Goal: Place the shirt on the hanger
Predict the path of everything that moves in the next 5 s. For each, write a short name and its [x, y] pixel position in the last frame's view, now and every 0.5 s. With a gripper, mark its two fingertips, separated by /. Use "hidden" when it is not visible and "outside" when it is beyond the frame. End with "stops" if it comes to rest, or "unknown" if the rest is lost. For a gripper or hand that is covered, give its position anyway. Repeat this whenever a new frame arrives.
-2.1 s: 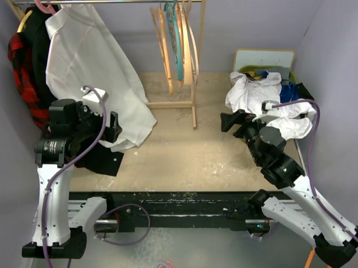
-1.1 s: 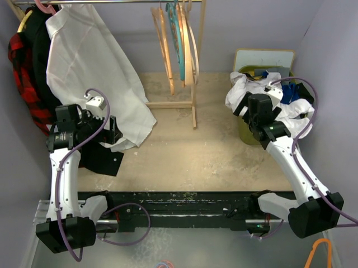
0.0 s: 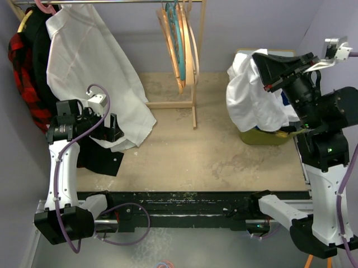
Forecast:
white shirt: [258, 97] [213, 124] [181, 145] [179, 151] [177, 158] [176, 160] stops
robot's left gripper: [106, 128]/[123, 133] [109, 128]/[125, 135] [88, 126]/[109, 129] [97, 124]/[115, 129] [115, 131]/[129, 141] [118, 124]/[132, 132] [117, 123]/[132, 133] [117, 127]/[132, 136] [118, 128]/[133, 136] stops
robot's right gripper: [254, 52]/[255, 52] [198, 107]/[198, 106] [127, 78]/[127, 78] [174, 112]/[174, 112] [195, 145]/[209, 139] [178, 115]/[195, 111] [158, 123]/[170, 120] [149, 124]/[156, 122] [153, 123]/[158, 122] [148, 120]/[159, 116] [158, 123]/[158, 123]

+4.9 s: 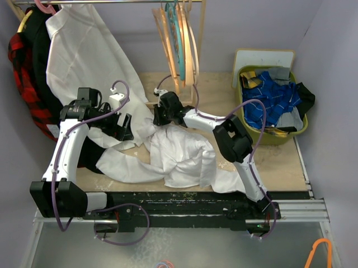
white shirt: [176, 160] [180, 165] [185, 169] [186, 168] [182, 165] [165, 150] [158, 135] [153, 137] [125, 102] [139, 139] [142, 141]
beige plastic hanger: [192, 42] [192, 42] [192, 42] [192, 42] [192, 42] [192, 42] [192, 42] [187, 42] stops
robot's left gripper: [119, 129]/[133, 138] [126, 135]/[139, 142] [146, 142]/[154, 151] [167, 144]/[171, 151] [175, 143]/[176, 144] [139, 112]/[139, 112] [125, 108]/[126, 109] [120, 119]/[120, 119] [64, 35]/[65, 36] [124, 123]/[124, 123] [128, 117]/[128, 117]
robot's right gripper: [155, 123]/[157, 122] [173, 128]/[173, 128] [198, 130]/[198, 130] [201, 130]/[201, 130] [205, 128]/[205, 128] [191, 120]/[191, 120] [180, 83]/[180, 83] [180, 98]/[180, 98] [175, 40]/[175, 39] [171, 138]/[172, 138] [176, 116]/[176, 116]

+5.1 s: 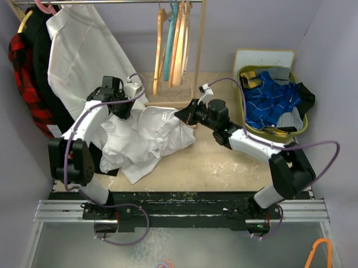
beige plastic hanger: [185, 42] [185, 42] [185, 42] [185, 42] [184, 42] [185, 43] [190, 43] [195, 43] [201, 43] [206, 42] [217, 61]
robot's left gripper: [129, 116]/[129, 116] [119, 107]/[135, 115] [99, 105]/[121, 112] [93, 109]/[116, 113] [93, 110]/[116, 115] [93, 110]/[116, 115] [94, 110]/[117, 115] [96, 112]/[119, 118] [101, 114]/[122, 121] [122, 125]/[139, 135] [141, 117]/[157, 127]
robot's right gripper: [176, 113]/[176, 113] [178, 112]/[192, 109] [219, 81]/[239, 80] [196, 50]/[218, 47] [184, 54]/[204, 51] [180, 57]/[197, 54] [187, 62]/[204, 59] [198, 60]/[209, 58] [205, 53]/[206, 53] [217, 51]/[218, 51] [233, 82]/[233, 81]

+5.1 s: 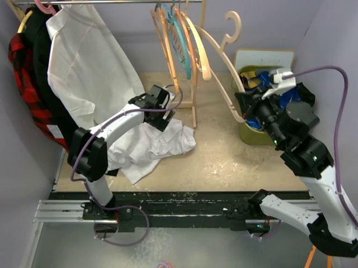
beige plastic hanger: [220, 66] [216, 105] [203, 131] [188, 136] [179, 134] [172, 133] [162, 130] [156, 127] [155, 127] [154, 128] [155, 131]
robot's left gripper: [145, 118]/[161, 127] [148, 120]/[157, 126] [151, 118]/[151, 118] [149, 114]/[149, 114] [148, 115]/[149, 115] [155, 121]/[156, 121] [157, 123]/[157, 123] [157, 126]/[159, 128] [126, 103]/[133, 120] [147, 108]/[147, 123] [155, 120]/[153, 127]
robot's right gripper: [239, 91]/[239, 91] [240, 130]/[241, 130] [225, 152]/[225, 151] [212, 150]/[212, 150] [202, 150]/[203, 150] [195, 148]/[195, 148] [184, 145]/[184, 145] [177, 140]/[177, 140] [177, 141]/[177, 141] [178, 144]/[178, 144] [179, 145]/[179, 144]

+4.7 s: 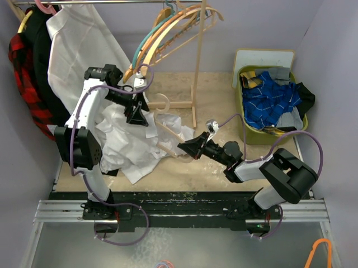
white shirt: [140, 141] [140, 142] [138, 140] [135, 137] [131, 133] [130, 133] [129, 133] [127, 134] [125, 137] stops
beige plastic hanger: [154, 129] [156, 132] [153, 128] [148, 119] [143, 110] [141, 106] [139, 105] [136, 103] [133, 105] [133, 107] [134, 109]
robot's left gripper: [150, 111]/[149, 125] [154, 126]/[154, 127] [149, 119]/[149, 120] [139, 103]/[140, 104] [136, 105]/[136, 106] [136, 105]/[136, 106] [136, 106]/[136, 107] [127, 103]/[127, 104] [126, 104]/[127, 105] [127, 106]/[127, 107] [127, 107]/[127, 108]
robot's right gripper: [178, 144]/[179, 144] [181, 145]/[181, 145] [186, 141]/[196, 130] [187, 164]/[192, 150] [157, 140]/[171, 130] [154, 135]/[169, 127] [163, 129]/[163, 129] [194, 125]/[198, 124] [177, 130]/[188, 121] [175, 124]/[175, 124] [193, 111]/[193, 111]

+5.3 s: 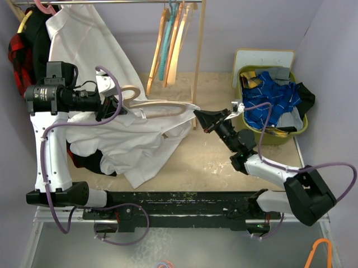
white shirt: [128, 137] [132, 135] [133, 134] [135, 140] [135, 141] [138, 140] [141, 139] [143, 140] [143, 142] [145, 146] [145, 146]
beige plastic hanger: [134, 111] [134, 105] [136, 103] [139, 113] [140, 115] [139, 114] [140, 114] [142, 115] [144, 118] [147, 122] [147, 122]
robot's left gripper: [127, 109]/[127, 110] [128, 107]/[129, 108] [131, 102]/[132, 103] [132, 115]/[132, 117] [133, 115]/[133, 116] [133, 114]/[133, 116] [136, 114]/[136, 115] [138, 114]/[138, 115] [142, 118]/[142, 120] stops
robot's right gripper: [196, 110]/[196, 110] [183, 115]/[183, 115] [166, 136]/[176, 120] [190, 140]/[206, 121] [184, 143]/[191, 132] [190, 127]/[190, 127] [212, 115]/[212, 114] [217, 126]/[234, 107] [193, 132]/[203, 109] [189, 129]/[189, 128] [181, 129]/[182, 128]

